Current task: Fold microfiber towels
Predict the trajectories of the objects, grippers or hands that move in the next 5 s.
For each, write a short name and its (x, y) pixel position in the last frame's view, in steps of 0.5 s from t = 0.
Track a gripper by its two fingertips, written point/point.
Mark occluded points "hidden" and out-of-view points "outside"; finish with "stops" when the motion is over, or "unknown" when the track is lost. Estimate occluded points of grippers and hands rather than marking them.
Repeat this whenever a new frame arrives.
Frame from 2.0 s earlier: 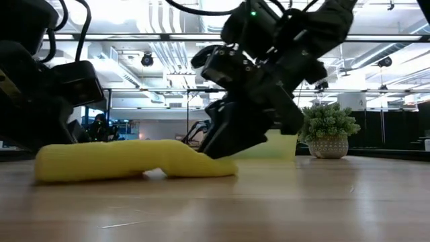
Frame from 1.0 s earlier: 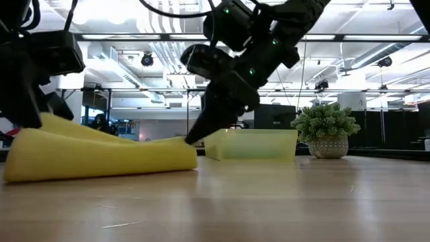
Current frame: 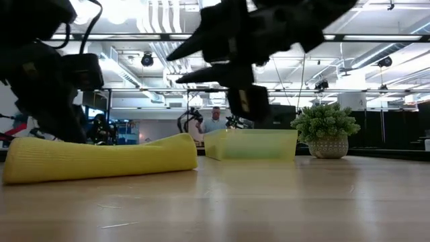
yellow microfiber towel: (101, 159) (127, 162) (177, 166) (193, 166) (192, 167) (193, 167) (194, 167) (196, 167) stops
robot's left gripper: (84, 149)/(81, 145) (73, 196)/(73, 196) (137, 183)/(137, 183) (148, 162)/(148, 162) (171, 173)/(171, 173) (174, 170)/(174, 170) (175, 173)/(175, 173) (188, 170)/(188, 170) (197, 171)/(197, 171) (205, 174)/(205, 174) (215, 178)/(215, 178)
robot's right gripper: (170, 64)/(176, 81) (214, 88)/(227, 110) (242, 114)/(267, 156) (198, 89)/(215, 120) (190, 132)/(197, 137) (177, 102)/(180, 106) (234, 135)/(249, 155) (237, 147)/(262, 176) (247, 153)/(282, 185) (230, 162)/(261, 193) (208, 130)/(233, 164)

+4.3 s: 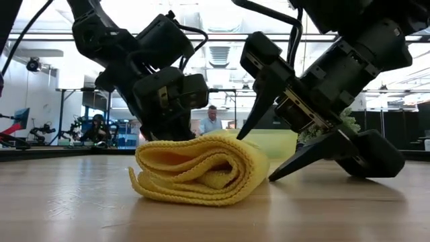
yellow microfiber towel: (201, 167) (199, 166) (198, 165) (195, 160) (219, 131) (225, 80) (209, 32) hidden hidden hidden hidden
robot's left gripper: (201, 171)/(201, 171) (215, 175)/(215, 175) (215, 178)/(215, 178) (204, 159)/(204, 159) (203, 72)/(203, 72) (166, 101)/(166, 101) (176, 87)/(176, 87) (189, 6)/outside outside outside outside
robot's right gripper: (235, 160)/(267, 192) (223, 152)/(251, 184) (213, 140)/(226, 157) (219, 146)/(219, 147) (223, 102)/(223, 102) (229, 70)/(229, 70) outside outside outside outside outside

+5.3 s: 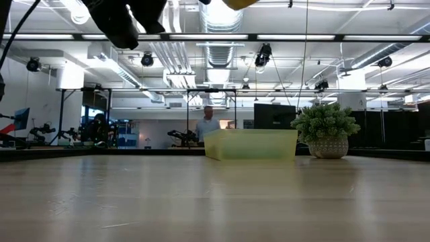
yellow microfiber towel: (239, 1) (248, 2) (257, 3) (258, 8) (256, 10) (253, 8) (247, 7) (248, 7) (251, 8) (252, 10) (251, 12)

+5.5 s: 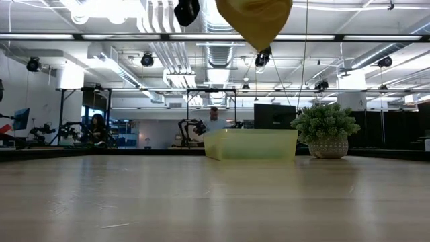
yellow microfiber towel: (254, 13) (235, 40) (241, 71) (269, 87) (269, 109) (261, 118) (252, 121) (241, 118) (227, 106) (221, 95) (228, 95)
translucent yellow-green plastic bin: (251, 145) (251, 145) (251, 145) (251, 145) (251, 145) (251, 145) (246, 145) (237, 145) (229, 145) stops
robot's left gripper: outside (228, 3)/(228, 3) (237, 43)/(237, 43) (257, 61)/(257, 61) (256, 82)/(256, 82) (248, 96)/(248, 96) (237, 108)/(237, 108) (220, 108)/(220, 108) (218, 89)/(218, 89) (240, 66)/(240, 66) (237, 64)/(237, 64)
robot's right gripper: outside outside outside outside/(338, 3) outside/(343, 3) outside/(349, 2) outside/(348, 3) outside/(349, 4) outside/(348, 4) outside/(352, 7) outside/(354, 12)

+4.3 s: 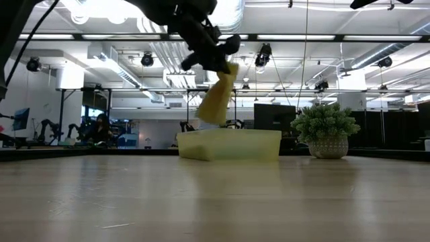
yellow microfiber towel: (218, 95) (225, 95) (233, 95) (233, 89) (228, 81) (225, 106) (222, 124) (220, 131) (218, 138) (215, 142) (212, 143)
robot's left gripper: (227, 72)/(227, 72) (237, 66)/(237, 66) (239, 65)/(239, 65) (228, 61)/(228, 61) (225, 54)/(225, 54) (221, 81)/(221, 81) (202, 114)/(202, 114) (197, 121)/(199, 118) (188, 113)/(194, 111) (194, 131)/(195, 131) (197, 121)/(197, 121)
robot's right gripper: outside/(351, 6) outside/(353, 9) outside/(354, 13) outside/(343, 6) outside/(327, 8) outside/(324, 14) outside/(324, 14) outside/(323, 12) outside/(322, 11) outside/(319, 14) outside/(319, 14)

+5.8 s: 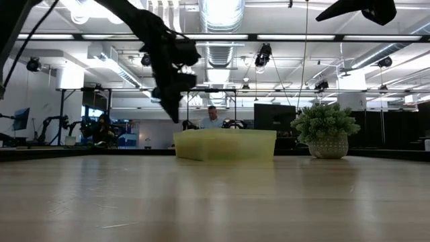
yellow microfiber towel: (211, 143) (213, 143) (228, 144) (232, 144) stops
translucent yellow-green plastic bin: (225, 145) (226, 145) (245, 145) (249, 145) stops
blue microfiber towel: hidden hidden hidden hidden hidden hidden hidden hidden hidden (75, 155) (119, 155)
robot's left gripper: (178, 120)/(178, 120) (176, 141)/(176, 141) (198, 141)/(198, 141) (203, 125)/(203, 125) (185, 52)/(185, 52) outside outside outside outside (152, 91)/(152, 91) (168, 87)/(168, 87)
robot's right gripper: (305, 2)/(315, 19) (302, 2)/(311, 20) outside/(308, 14) outside/(308, 13) outside outside outside outside outside (264, 0)/(270, 27) (201, 85)/(207, 105)

